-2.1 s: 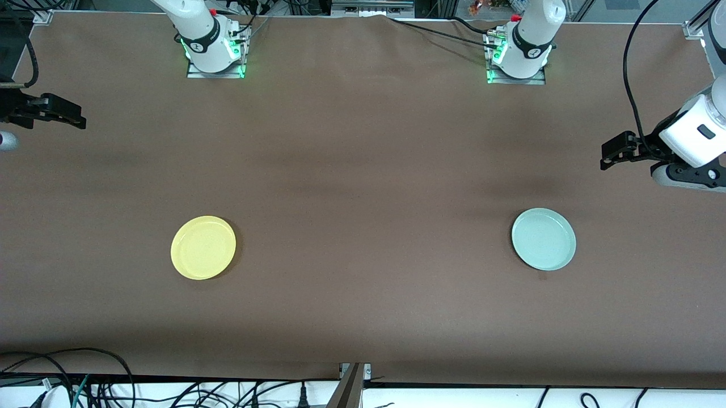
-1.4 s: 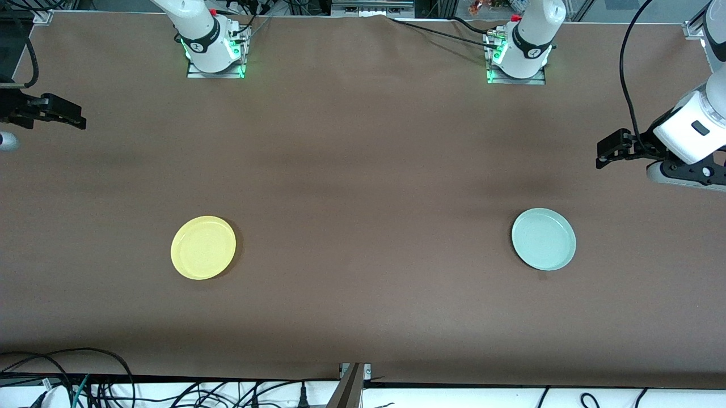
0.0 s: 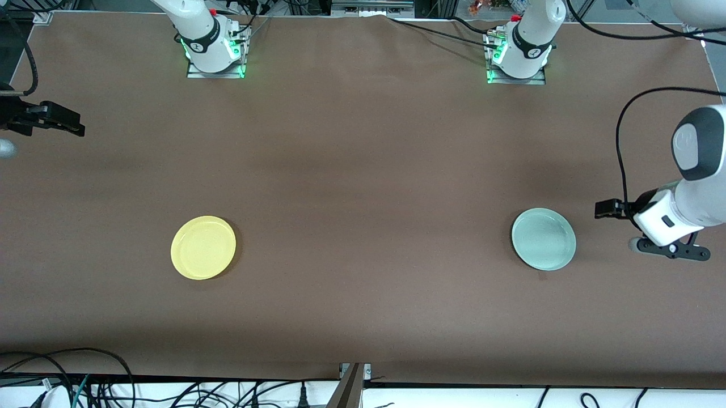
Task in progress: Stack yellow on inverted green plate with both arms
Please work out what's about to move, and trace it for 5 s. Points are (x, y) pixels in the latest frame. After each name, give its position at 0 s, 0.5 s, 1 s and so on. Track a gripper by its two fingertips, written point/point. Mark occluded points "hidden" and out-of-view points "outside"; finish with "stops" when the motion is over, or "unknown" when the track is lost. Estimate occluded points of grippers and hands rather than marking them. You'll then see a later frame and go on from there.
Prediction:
pale green plate: (543, 239) (543, 239) (543, 239) (543, 239) (543, 239) (543, 239) (543, 239) (543, 239) (544, 235) (511, 226) (477, 218)
robot's left gripper: (596, 215)/(635, 221) (577, 225)/(611, 227) (560, 221)/(591, 222) (559, 222)/(580, 223) (566, 229)/(582, 230) (566, 234)/(582, 234) (569, 234)/(580, 234) (569, 233)/(578, 233) (572, 235)/(573, 235) (575, 238)/(576, 238) (535, 220)/(536, 220)

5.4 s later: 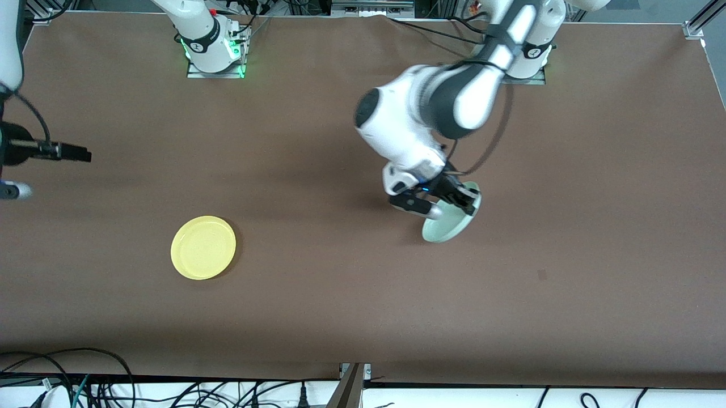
pale green plate: (451, 212) (420, 216) (405, 216) (400, 211) (386, 198) (376, 189) (368, 188) stops
yellow plate: (203, 247) (203, 247) (203, 247) (203, 247) (201, 246) (204, 246) (211, 238) (237, 228) (275, 220) (304, 195) (345, 188)
robot's left gripper: (473, 211)/(474, 212) (426, 210)/(427, 210) (407, 204)/(407, 204) (402, 197)/(402, 197) (384, 179)/(385, 178) (367, 164)/(378, 155) (331, 153)/(355, 142) (311, 172)/(337, 157) (321, 204)/(345, 184) (363, 240)/(380, 210) (429, 247)/(445, 213)
robot's right gripper: (44, 152)/(87, 156) (100, 208)/(133, 212) (149, 230)/(172, 234) (163, 232)/(182, 235) (176, 234)/(180, 234) (175, 242)/(176, 242) (172, 236)/(173, 236) (206, 227)/(207, 227) (245, 217)/(245, 217) (275, 192)/(275, 192) (323, 181)/(323, 181)

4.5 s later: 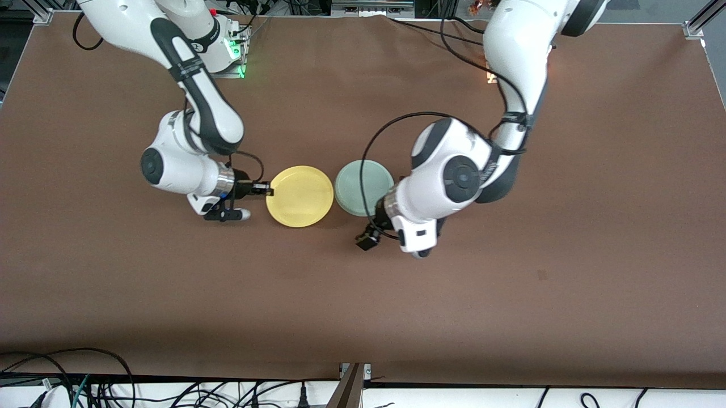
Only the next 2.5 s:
yellow plate: (299, 196) (343, 189) (361, 186) stops
robot's left gripper: (358, 238)/(375, 209) (424, 248)/(439, 214) (501, 225)/(523, 195) (557, 182)/(594, 164) (609, 151)/(659, 150) (615, 157)/(663, 159)
robot's right gripper: (271, 193)/(272, 193) (321, 182)/(321, 182) (335, 177)/(335, 177) (328, 183)/(340, 185) (229, 193)/(260, 196) (138, 184)/(175, 184)

